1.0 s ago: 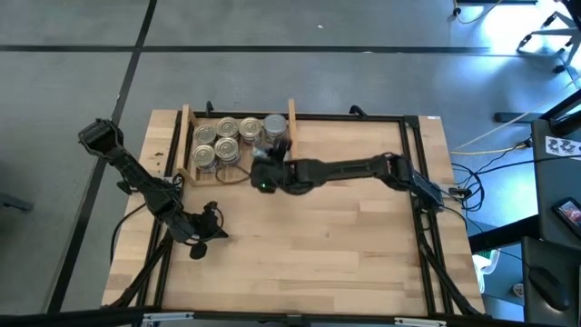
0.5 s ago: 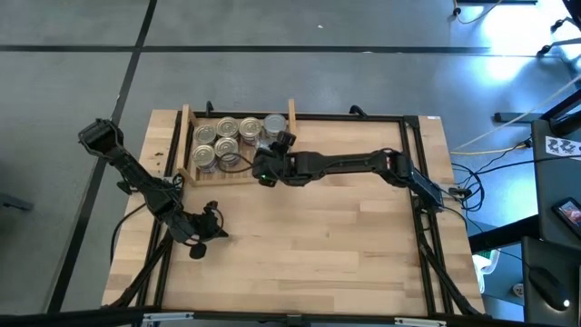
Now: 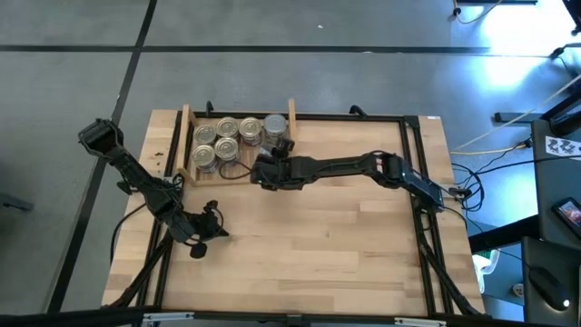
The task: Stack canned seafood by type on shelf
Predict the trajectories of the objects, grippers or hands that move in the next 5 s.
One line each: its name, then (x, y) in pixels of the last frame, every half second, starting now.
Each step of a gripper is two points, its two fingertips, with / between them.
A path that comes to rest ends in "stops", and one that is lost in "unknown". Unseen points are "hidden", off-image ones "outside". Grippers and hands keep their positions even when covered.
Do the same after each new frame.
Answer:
robot's left gripper: (229, 236)/(229, 236) (229, 236)/(229, 236) (229, 236)/(229, 236) (229, 236)/(229, 236) (229, 236)/(229, 236) (231, 234)/(231, 234) (232, 232)/(232, 233) (236, 221)/(236, 221) (237, 214)/(237, 214) (243, 215)/(243, 215) (234, 215)/(234, 215)
robot's right gripper: (270, 158)/(273, 151) (274, 158)/(277, 150) (273, 164)/(278, 150) (273, 164)/(278, 150) (265, 170)/(268, 156) (265, 221)/(265, 220) (272, 220)/(272, 219) (306, 200)/(306, 200) (345, 197)/(345, 197) (357, 197)/(357, 197) (362, 196)/(361, 196)

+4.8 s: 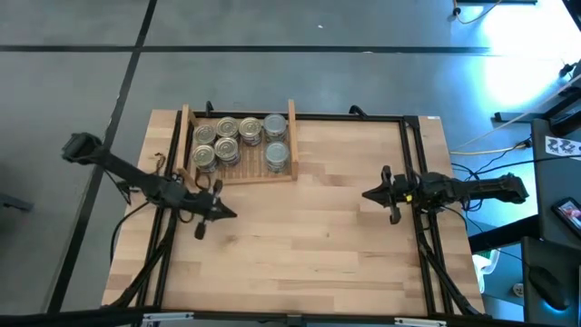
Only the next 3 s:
robot's left gripper: (238, 216)/(238, 216) (232, 192)/(232, 192) (231, 180)/(231, 180) stops

